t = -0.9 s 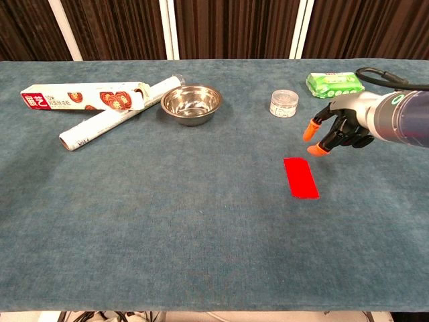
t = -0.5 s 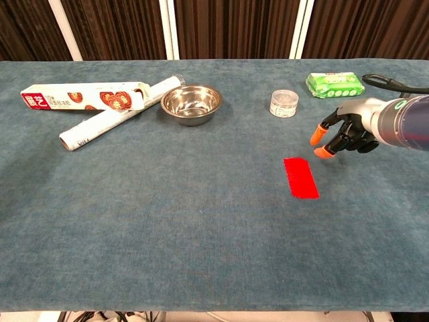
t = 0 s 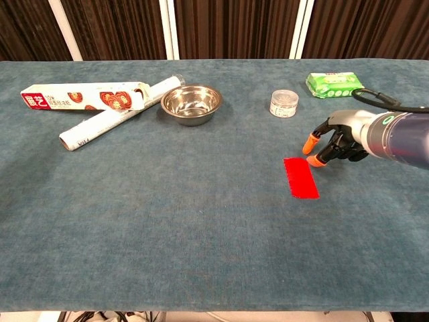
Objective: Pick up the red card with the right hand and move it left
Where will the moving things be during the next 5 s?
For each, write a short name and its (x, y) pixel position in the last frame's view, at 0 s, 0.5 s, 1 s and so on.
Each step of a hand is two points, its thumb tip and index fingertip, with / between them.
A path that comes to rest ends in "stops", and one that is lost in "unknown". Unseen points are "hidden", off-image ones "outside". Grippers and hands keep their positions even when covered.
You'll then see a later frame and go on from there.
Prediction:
red card: (301, 178) (301, 178) (301, 178) (301, 178) (301, 178) (301, 178) (301, 177) (300, 176) (269, 186) (251, 119) (215, 39)
right robot hand: (309, 160)/(305, 152) (306, 162)/(302, 155) (304, 162)/(301, 156) (302, 163)/(299, 158) (303, 163)/(299, 158) (303, 164)/(300, 160) (302, 160)/(300, 157) (294, 158)/(291, 156) (274, 162)/(269, 160) (263, 89)/(258, 85) outside

